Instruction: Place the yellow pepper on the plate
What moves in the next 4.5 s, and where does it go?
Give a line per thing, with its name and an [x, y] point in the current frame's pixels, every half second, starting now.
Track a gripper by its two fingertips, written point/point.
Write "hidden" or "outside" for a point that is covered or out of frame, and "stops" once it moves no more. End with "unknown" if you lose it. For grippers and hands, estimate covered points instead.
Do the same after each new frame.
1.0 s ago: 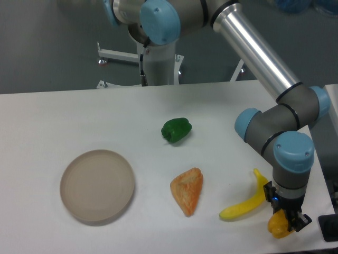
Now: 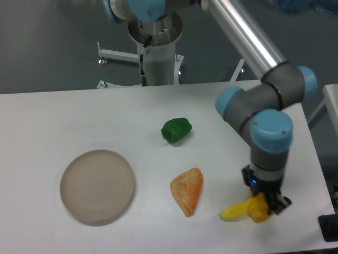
yellow pepper: [259, 208] [191, 177] [123, 168] [98, 171] [92, 176] stops
gripper: [272, 211]/[259, 199] [198, 176]/[186, 167] [131, 165]/[117, 160] [104, 169]/[90, 164] [99, 174]/[86, 169] [98, 175]/[85, 169] [101, 176]/[81, 168] [121, 178]/[95, 167] [185, 179]/[159, 164] [216, 184]/[191, 166]

